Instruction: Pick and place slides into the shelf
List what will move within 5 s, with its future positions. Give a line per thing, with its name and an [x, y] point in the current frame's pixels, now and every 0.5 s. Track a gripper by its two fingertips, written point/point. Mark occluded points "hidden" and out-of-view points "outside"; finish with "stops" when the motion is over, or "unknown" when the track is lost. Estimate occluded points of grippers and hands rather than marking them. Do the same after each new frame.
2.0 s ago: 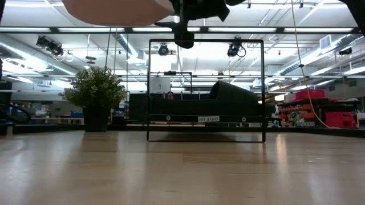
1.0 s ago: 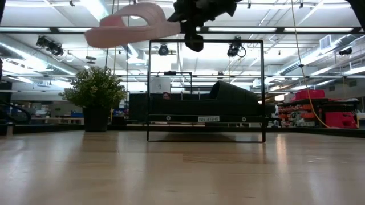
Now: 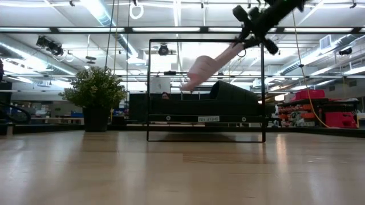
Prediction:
pink slide sandal: [210, 68] [202, 89] [194, 100] [191, 103] [192, 105] stops
robot's left gripper: [134, 0]/outside outside outside outside outside outside outside outside outside [110, 48]/[110, 46] [97, 44]/[97, 41]
robot's right gripper: [232, 48]/[235, 50] [227, 76]/[229, 79] [218, 85]/[220, 88] [215, 95]/[218, 98] [221, 103]/[224, 105] [225, 107]/[229, 110] [224, 106]/[232, 112] [226, 105]/[237, 112] [231, 72]/[239, 80] [229, 29]/[231, 43] [228, 11]/[226, 25]

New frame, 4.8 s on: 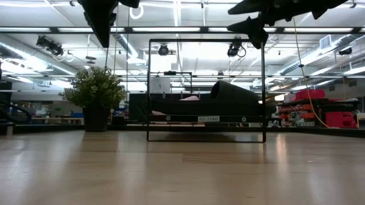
robot's left gripper: [105, 48]/[105, 46] [69, 32]/[69, 25] outside outside outside outside outside outside outside outside outside
robot's right gripper: [227, 14]/[226, 29] [230, 10]/[227, 24] outside/[231, 15] outside outside outside outside stops

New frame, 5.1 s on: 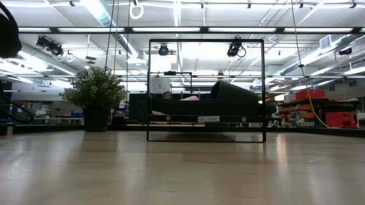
pink slide sandal: hidden hidden hidden hidden hidden [9, 20] [22, 12] [35, 1] [21, 0] [39, 0] [56, 1]

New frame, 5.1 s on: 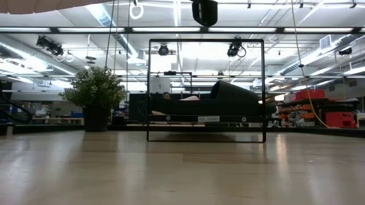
pink slide sandal: [60, 1] [71, 0] [80, 0] [97, 11] [158, 36] [180, 66] [177, 81] [180, 87] [185, 95] [190, 101] [190, 102]
robot's right gripper: outside outside outside outside/[154, 7] [189, 16]/[191, 20] [204, 47]/[206, 49] [202, 63]/[204, 65] [204, 65]/[206, 67] [210, 81]/[212, 83] [214, 86]/[216, 89] [213, 90]/[215, 92]

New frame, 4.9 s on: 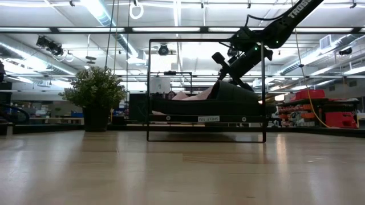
robot's right gripper: [213, 87]/[215, 89] [215, 97]/[218, 99] [219, 100]/[221, 102] [220, 102]/[225, 105] [220, 102]/[225, 106] [220, 102]/[228, 107] [222, 103]/[228, 107] [223, 104]/[230, 107] [224, 98]/[229, 100] [227, 100]/[228, 101] [236, 73]/[236, 73]

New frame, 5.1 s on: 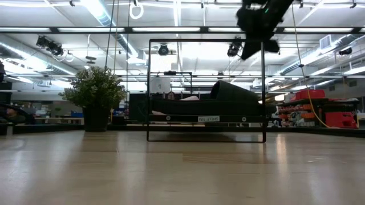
robot's left gripper: outside [179, 31]/[179, 31] [164, 27]/[164, 27] [127, 40]/[127, 40] [110, 45]/[110, 45] [103, 45]/[103, 45] [101, 50]/[101, 50] [98, 64]/[98, 64] [99, 72]/[99, 71] stops
robot's right gripper: [241, 62]/[241, 62] [259, 32]/[259, 32] [272, 37]/[272, 37] [270, 39]/[270, 39] [268, 41]/[268, 41] [268, 41]/[268, 41] [268, 41]/[268, 41] [268, 41]/[268, 41] [276, 38]/[276, 38] [297, 54]/[297, 54] [303, 66]/[303, 66]

